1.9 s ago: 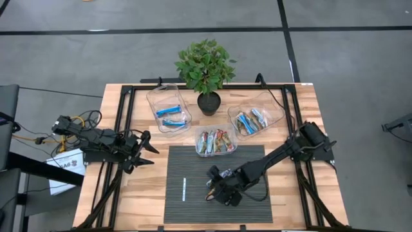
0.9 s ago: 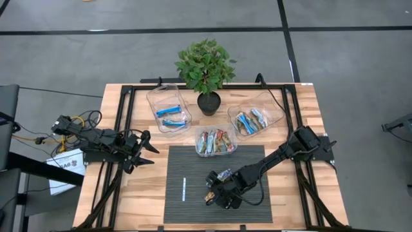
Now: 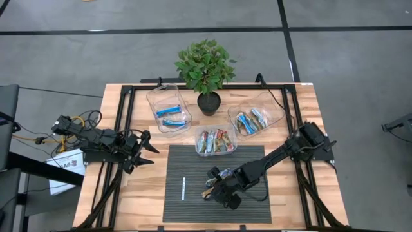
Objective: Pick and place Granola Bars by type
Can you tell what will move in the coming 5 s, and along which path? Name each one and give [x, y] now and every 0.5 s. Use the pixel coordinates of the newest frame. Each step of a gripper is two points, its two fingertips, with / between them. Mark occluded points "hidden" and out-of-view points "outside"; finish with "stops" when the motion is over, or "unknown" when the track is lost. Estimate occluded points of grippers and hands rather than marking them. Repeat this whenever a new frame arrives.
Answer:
tan granola bar: [213, 189] [208, 180] [205, 151] [219, 135] [235, 122] [250, 115] [254, 114] [253, 117] stops
robot's right gripper: [213, 192]/[213, 192] [208, 181]/[208, 181] [206, 152]/[206, 152] [211, 132]/[211, 132] [234, 119]/[234, 119] [253, 109]/[253, 109] [258, 107]/[258, 107] [257, 116]/[257, 116] [254, 117]/[254, 117] [249, 118]/[252, 114] [246, 131]/[246, 126]

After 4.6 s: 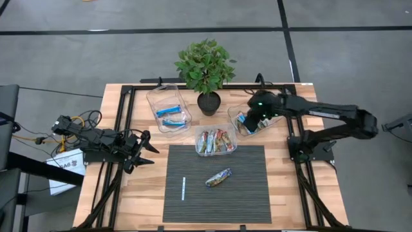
robot's left gripper: [159, 154]/[155, 163] [159, 154]/[155, 163] [159, 154]/[155, 163] [159, 154]/[155, 163] [159, 154]/[155, 163] [159, 154]/[155, 163] [159, 154]/[155, 163] [159, 154]/[155, 163] [159, 150]/[155, 153] [163, 144]/[163, 152] [191, 151]/[192, 161]
robot's right gripper: [246, 118]/[249, 114] [248, 134]/[248, 129] [260, 151]/[257, 145] [267, 162]/[263, 156] [270, 162]/[266, 156] [266, 161]/[263, 155] stops

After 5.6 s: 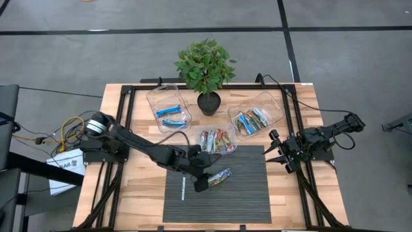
dark blue multicoloured granola bar: [218, 178] [218, 178] [218, 178] [218, 178] [219, 177] [224, 176] [224, 164] [214, 144] [196, 128] [179, 117] [171, 117]
robot's left gripper: [211, 164]/[213, 174] [215, 176]/[217, 185] [213, 176]/[215, 185] [209, 175]/[212, 184] [209, 179]/[210, 182] [216, 183]/[217, 185] [218, 171]/[219, 173] [206, 149]/[207, 151] [189, 133]/[190, 135] [169, 119]/[171, 120] [166, 118]/[168, 119]

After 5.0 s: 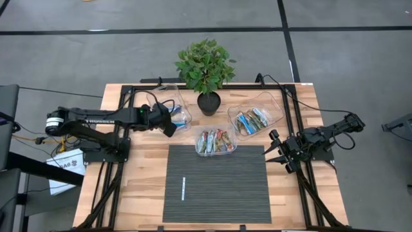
robot's left gripper: [166, 118]/[168, 119] [166, 118]/[168, 119] [165, 117]/[170, 121] [172, 119]/[176, 124] [175, 130]/[178, 135] [173, 154]/[170, 162] [160, 160]/[156, 168] [153, 159]/[148, 167] [151, 152]/[147, 160] [158, 152]/[155, 160] [158, 153]/[155, 161]

